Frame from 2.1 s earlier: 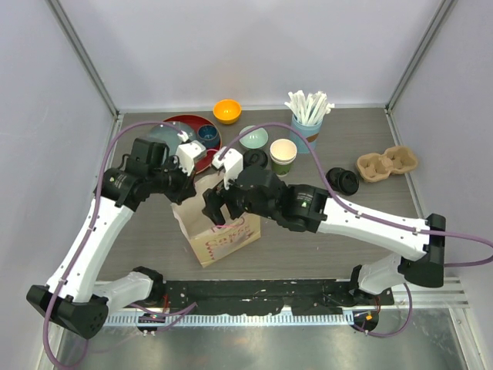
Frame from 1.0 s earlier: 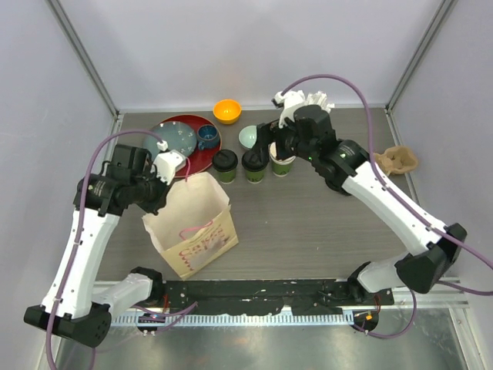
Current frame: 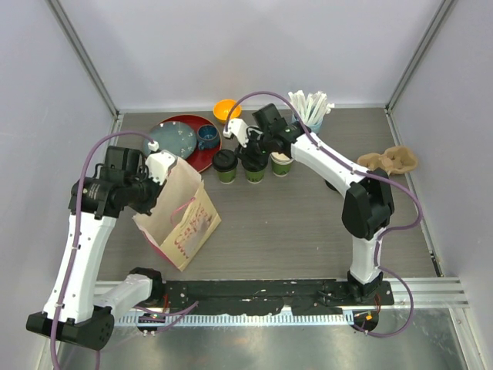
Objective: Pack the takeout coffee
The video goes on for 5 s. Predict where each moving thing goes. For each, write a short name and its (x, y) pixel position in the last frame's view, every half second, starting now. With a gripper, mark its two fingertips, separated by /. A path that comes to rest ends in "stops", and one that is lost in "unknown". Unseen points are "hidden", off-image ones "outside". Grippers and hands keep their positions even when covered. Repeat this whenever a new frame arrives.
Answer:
paper bag with pink handles: (178, 215) (179, 215) (181, 213) (187, 213) (203, 215) (219, 216) stops
green coffee cup with black lid: (254, 166) (254, 165) (252, 160) (253, 156) (261, 152) (247, 165) (231, 190) (233, 196) (235, 201) (236, 207) (235, 208)
robot's left gripper: (155, 203)/(155, 203) (156, 203)/(156, 203) (159, 203)/(159, 203) (164, 204)/(165, 204) (180, 203)/(180, 203) (197, 200)/(197, 200) (197, 199)/(197, 199) (197, 199)/(197, 199) (194, 194)/(195, 194) stops
robot's right gripper: (246, 166)/(250, 154) (249, 168)/(251, 160) (250, 167)/(250, 167) (249, 157)/(249, 157) (265, 144)/(265, 144) (254, 163)/(254, 162) (232, 189)/(232, 188) (227, 203)/(227, 202) (233, 216)/(233, 215) stops

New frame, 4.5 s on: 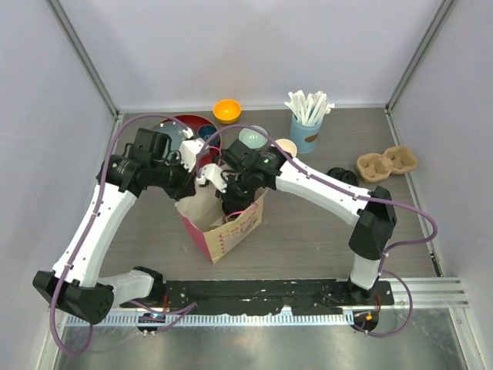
paper bag with pink handles: (221, 214) (220, 214) (220, 214) (220, 213) (221, 210) (222, 208) (221, 206) (220, 206) (204, 210) (181, 211) (178, 212)
green coffee cup with black lid: (236, 207) (235, 208) (234, 209) (235, 205) (237, 204) (238, 203) (236, 200) (236, 198) (223, 206) hidden hidden
robot's left gripper: (195, 192)/(195, 192) (195, 191)/(195, 191) (195, 191)/(195, 191) (195, 191)/(195, 191) (197, 188)/(197, 188) (200, 185)/(200, 185) (201, 187)/(201, 188) (199, 188)/(199, 188) (178, 194)/(179, 194) (155, 195)/(155, 196) (153, 197)/(153, 197)
robot's right gripper: (235, 211)/(235, 210) (234, 213)/(234, 213) (233, 214)/(234, 211) (228, 211)/(233, 197) (225, 207)/(230, 190) (225, 207)/(231, 189) (227, 205)/(233, 188) (218, 173)/(229, 156) (257, 130)/(273, 118) (239, 157)/(248, 144) (212, 148)/(223, 140)

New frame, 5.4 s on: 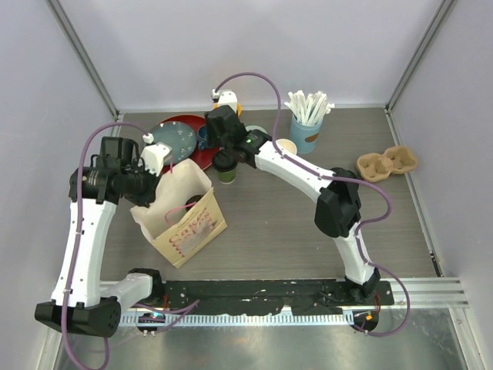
green coffee cup with black lid: (225, 166) (225, 166) hidden hidden hidden hidden (230, 170) (233, 170) (238, 170) hidden hidden
robot's right gripper: (210, 134)/(223, 132) (207, 147)/(216, 145) (215, 149)/(222, 147) (213, 151)/(223, 148) (217, 154)/(222, 152) (216, 161)/(220, 159) (214, 165)/(220, 160) (220, 167)/(228, 159) (223, 165)/(234, 156) (228, 169)/(235, 163) (232, 167)/(232, 167)

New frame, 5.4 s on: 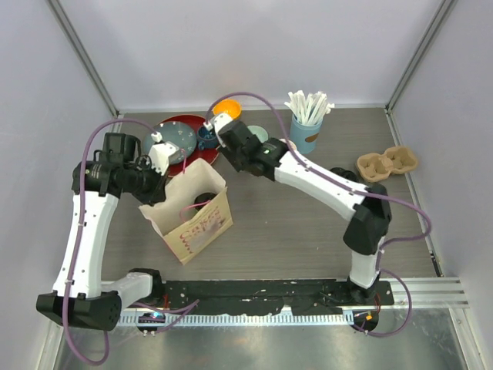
paper bag with pink handles: (188, 211) (198, 212) (207, 214) (216, 215) (216, 215) (216, 215) (218, 215) (218, 213) (217, 212) (214, 213) (211, 215)
green coffee cup with black lid: (207, 207) (217, 207) (226, 208) (234, 209) (234, 209) (234, 209) (238, 209) hidden hidden hidden hidden
green coffee cup with black lid: hidden (244, 160) (238, 167) (231, 174) (216, 190) (204, 204) (203, 217) (200, 223) stops
robot's left gripper: (165, 198)/(165, 198) (182, 203)/(182, 203) (196, 202)/(196, 202) (193, 194)/(195, 196) (181, 186)/(190, 195) (178, 200)/(182, 204) (183, 204)/(183, 204) (184, 203)/(184, 203) (183, 198)/(184, 198) stops
robot's right gripper: (239, 156)/(239, 156) (252, 137)/(252, 137) (267, 133)/(267, 133) (230, 169)/(230, 169) (212, 187)/(212, 187) (202, 202)/(202, 202) (203, 220)/(203, 220) (201, 225)/(201, 225) (200, 230)/(200, 230) stops

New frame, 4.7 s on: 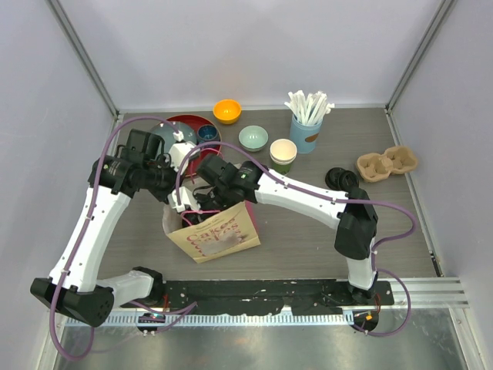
paper bag with pink handles: (212, 214) (211, 215) (215, 216) (219, 217) (223, 218) stops
green coffee cup with black lid: (198, 222) (198, 222) (203, 225) (208, 228) (217, 232) stops
robot's left gripper: (181, 196)/(181, 196) (182, 196)/(182, 196) (184, 195)/(184, 195) (187, 195)/(187, 195) (191, 197)/(191, 197) (191, 197)/(191, 197) (191, 197)/(191, 197) (191, 197)/(191, 197) (191, 196)/(192, 197) (189, 187)/(195, 193) (190, 184)/(196, 190)
robot's right gripper: (200, 230)/(200, 230) (199, 231)/(199, 231) (202, 236)/(199, 221) (200, 237)/(197, 217) (198, 222)/(197, 199) (198, 212)/(198, 186) (216, 184)/(226, 153) (260, 124)/(284, 109) (312, 112)/(335, 111) (325, 109)/(348, 109) (339, 93)/(353, 93)

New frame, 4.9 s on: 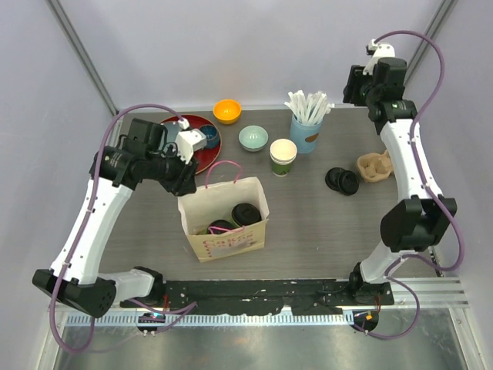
white wrapped straw: (308, 116) (308, 116) (308, 116) (308, 116) (309, 111) (312, 95) (305, 92) (289, 99) (262, 163) (253, 185) (253, 185)
white wrapped straw: (314, 117) (314, 117) (314, 117) (314, 117) (316, 115) (326, 110) (337, 123) (343, 129) stops
robot's right gripper: (344, 92)/(359, 92) (298, 101)/(308, 98) (298, 103)/(305, 101) (298, 103)/(301, 103) (302, 100)/(302, 100) (315, 72)/(315, 72) (303, 80)/(303, 80) (311, 74)/(311, 74) (269, 146)/(269, 146) (282, 118)/(308, 108) (366, 84)/(388, 97)

